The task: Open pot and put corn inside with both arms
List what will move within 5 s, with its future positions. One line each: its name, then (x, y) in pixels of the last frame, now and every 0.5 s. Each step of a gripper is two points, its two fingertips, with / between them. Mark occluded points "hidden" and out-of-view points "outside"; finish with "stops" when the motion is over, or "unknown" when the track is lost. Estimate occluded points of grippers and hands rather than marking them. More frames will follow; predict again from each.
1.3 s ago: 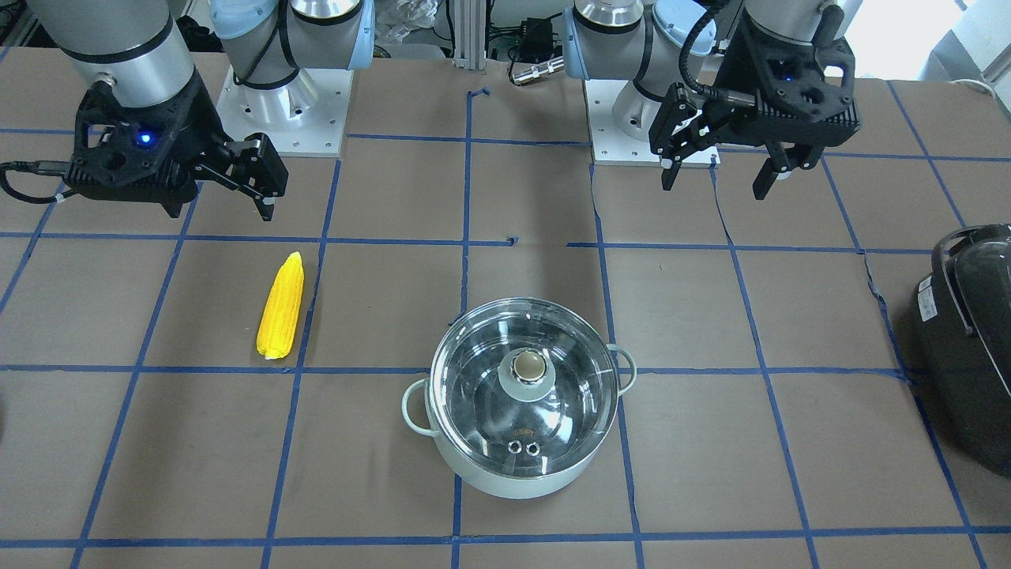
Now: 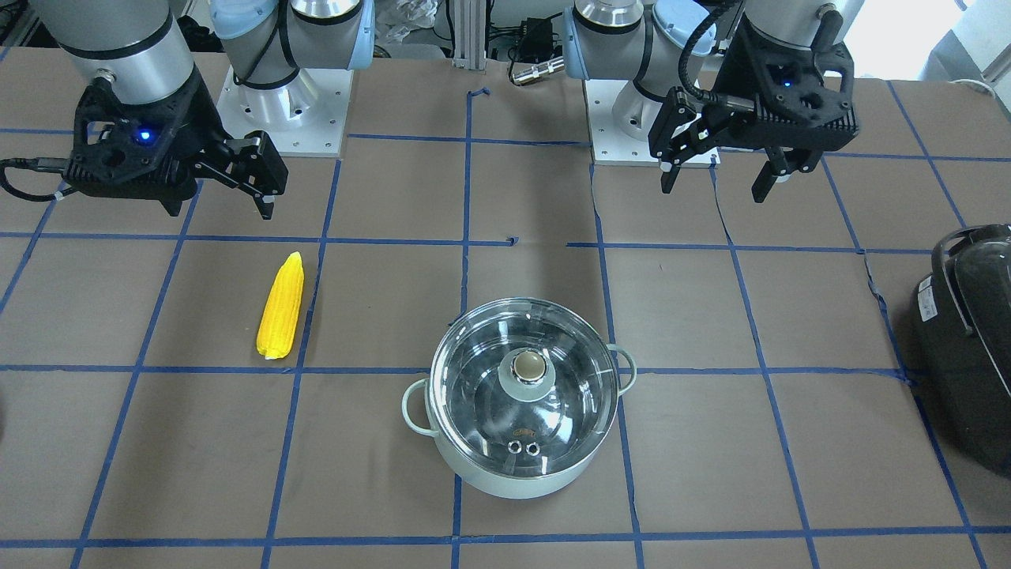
glass pot lid: (525, 382) (525, 382) (525, 382) (525, 382) (525, 382) (525, 382) (525, 382) (525, 382) (582, 384) (658, 386) (725, 389)
robot's left gripper: (750, 198)/(667, 190) (751, 198)/(668, 190) (748, 207)/(665, 199) (678, 300)/(593, 292) (566, 365)/(488, 358) (560, 372)/(488, 369) (559, 367)/(493, 365) (546, 371)/(505, 369) (557, 368)/(519, 366) (638, 357)/(597, 358) (768, 365)/(731, 368)
robot's right gripper: (267, 214)/(183, 211) (267, 214)/(183, 211) (266, 214)/(181, 211) (266, 216)/(182, 212) (278, 235)/(203, 229) (297, 271)/(231, 266) (305, 295)/(246, 294) (304, 297)/(248, 297) (311, 308)/(259, 308) (305, 314)/(267, 314) (277, 328)/(249, 328)

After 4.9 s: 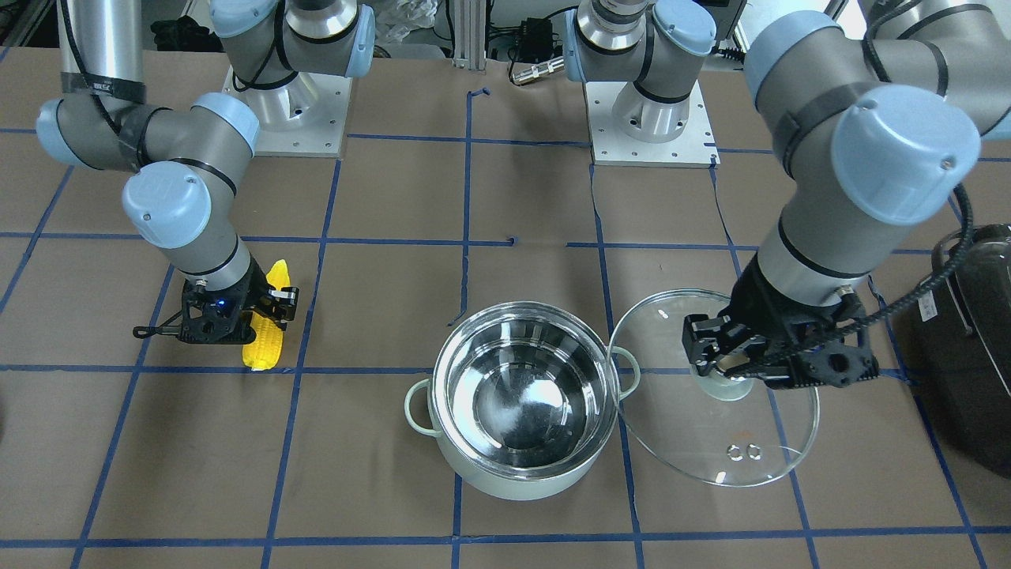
yellow corn cob: (269, 318) (333, 331) (398, 344) (468, 363) (514, 374) (528, 381) (526, 391) (523, 401) stops
glass pot lid: (714, 387) (758, 393) (799, 398) (793, 394) (787, 390) (782, 388) stops
robot's left gripper: (739, 363)/(701, 368) (825, 375)/(791, 377) (822, 386)/(791, 388) (815, 382)/(786, 384) (810, 381)/(780, 381) (802, 378)/(773, 377) (800, 377)/(769, 376) (816, 377)/(763, 375) (781, 347)/(715, 343) (744, 273)/(671, 263) (736, 238)/(663, 227)
robot's right gripper: (283, 325)/(257, 324) (305, 335)/(273, 334) (411, 352)/(385, 349) (490, 376)/(465, 372) (528, 379)/(504, 377) (543, 378)/(519, 378) (564, 376)/(498, 374) (545, 370)/(474, 366) (419, 335)/(340, 328) (308, 266)/(230, 257) (290, 224)/(212, 214)

